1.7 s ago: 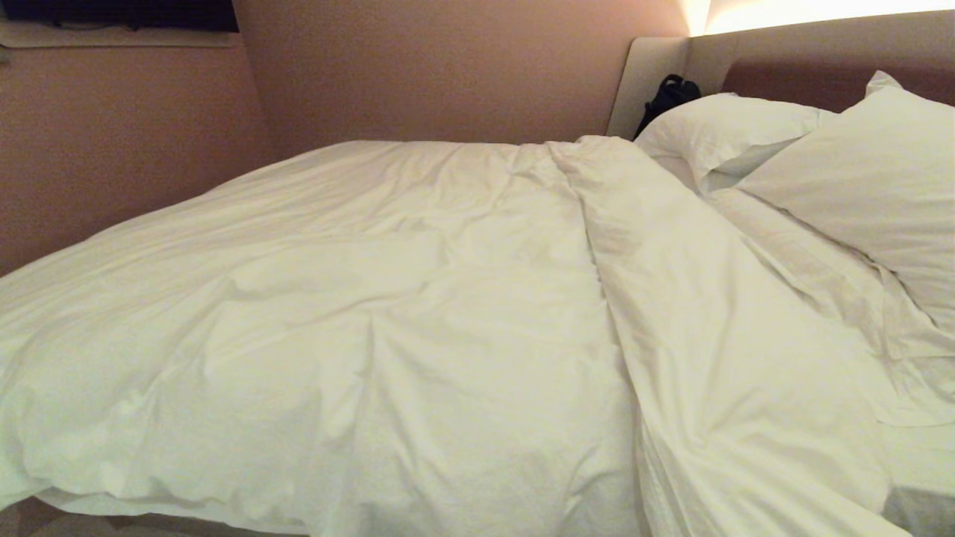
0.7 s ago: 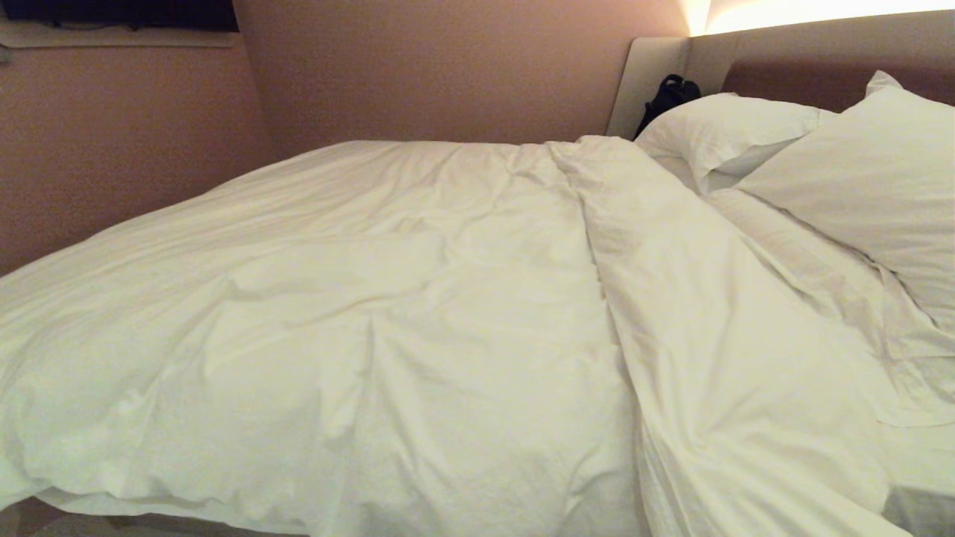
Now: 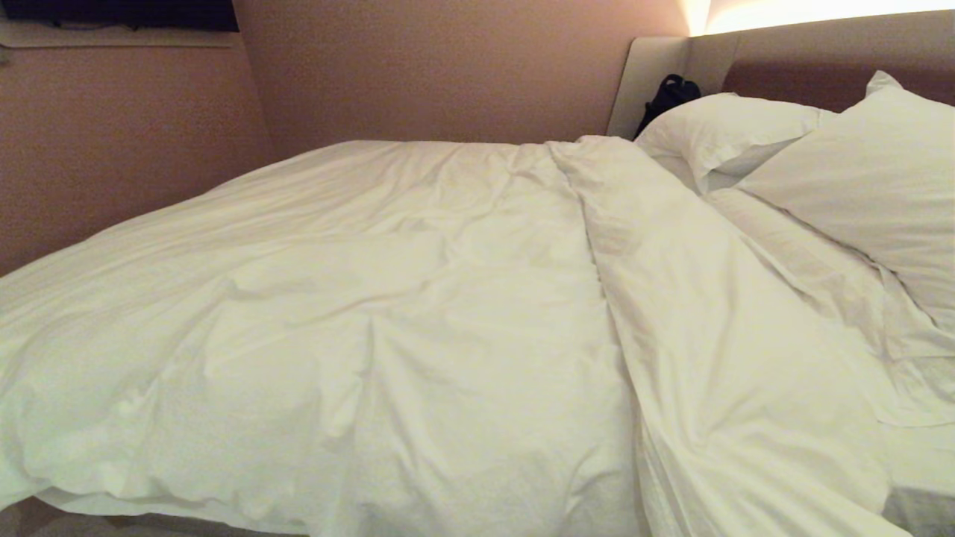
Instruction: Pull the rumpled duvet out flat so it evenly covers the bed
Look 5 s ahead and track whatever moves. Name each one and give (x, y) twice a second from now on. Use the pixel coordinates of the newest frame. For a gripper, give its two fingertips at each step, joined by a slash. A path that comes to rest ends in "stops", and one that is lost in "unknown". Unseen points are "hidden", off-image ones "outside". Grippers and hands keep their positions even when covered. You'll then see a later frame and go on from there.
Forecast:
white duvet: (457, 346) (451, 329) (445, 316) (445, 316) (445, 316) (470, 315) (498, 313) (526, 311) (555, 309) stops

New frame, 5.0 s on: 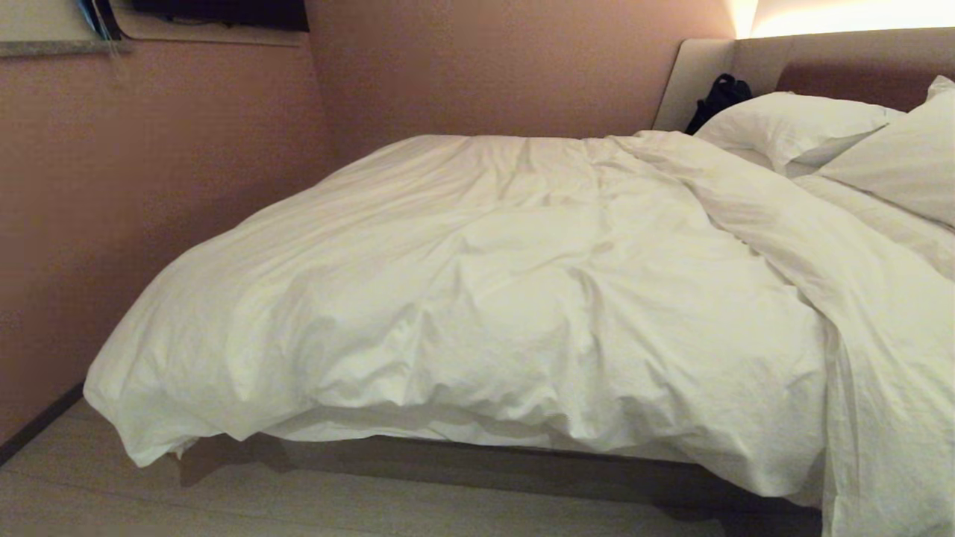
white duvet: (552, 310) (552, 310) (544, 319) (535, 328) (528, 334) stops
right gripper: outside outside outside outside outside outside outside (797, 463)/(789, 452) (657, 433)/(651, 424) (593, 420)/(590, 413) (550, 433)/(551, 426)

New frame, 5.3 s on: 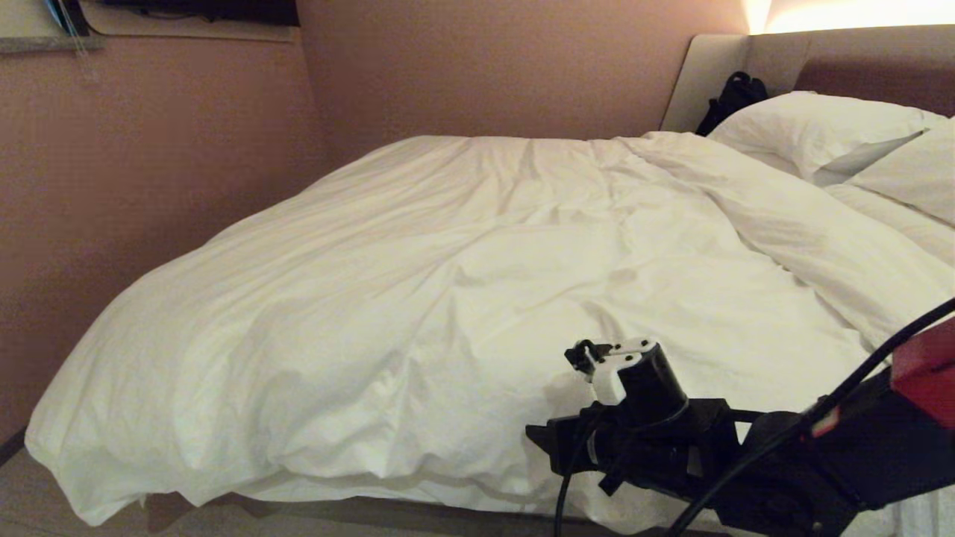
right gripper: (527, 433)/(531, 427) (513, 432)/(533, 422) (500, 432)/(535, 417) (490, 431)/(536, 413) (494, 428)/(528, 416) (504, 424)/(514, 421) (511, 424)/(520, 421) (513, 430)/(522, 427) (519, 446)/(527, 443) (532, 468)/(541, 465) (531, 489)/(540, 486)

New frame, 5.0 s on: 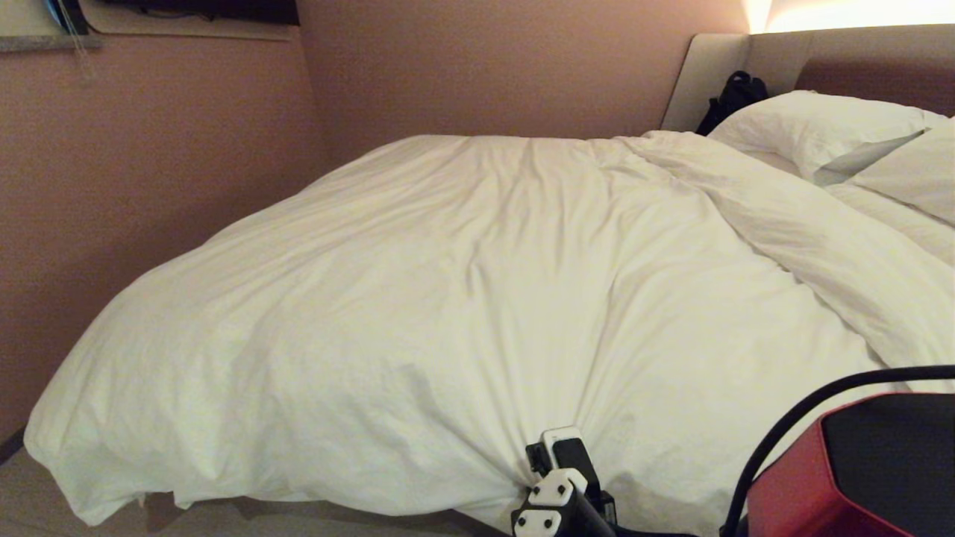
right gripper: (531, 489)/(540, 486) (528, 496)/(540, 492) (506, 513)/(558, 486) (501, 457)/(560, 436) (518, 407)/(571, 400) (503, 446)/(558, 432) (504, 483)/(552, 470) (527, 440)/(574, 430) (549, 396)/(597, 390) (667, 254)/(763, 278) outside

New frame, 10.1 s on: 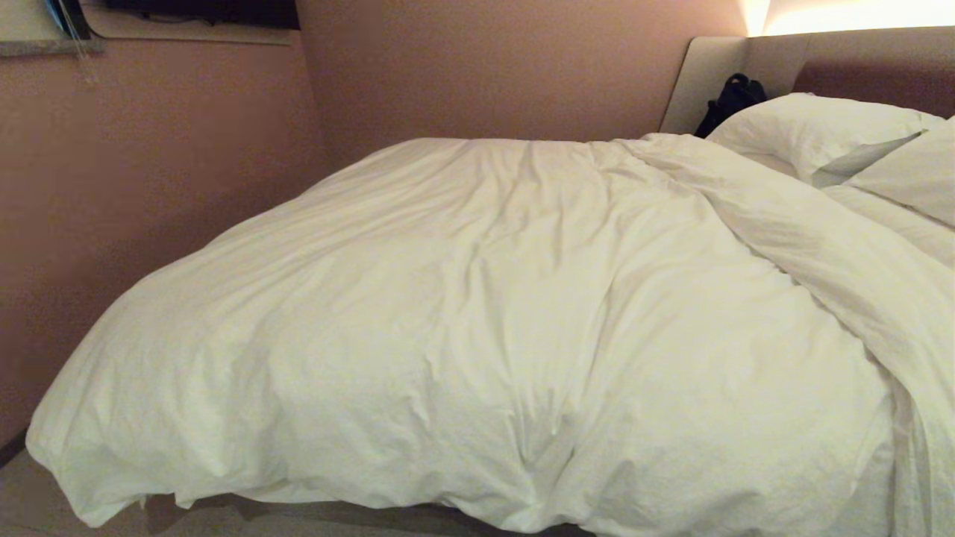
white duvet: (528, 340) (528, 340) (528, 340) (534, 340) (558, 340) (584, 338) (611, 336) (637, 334) (661, 331) (682, 330) (700, 330)

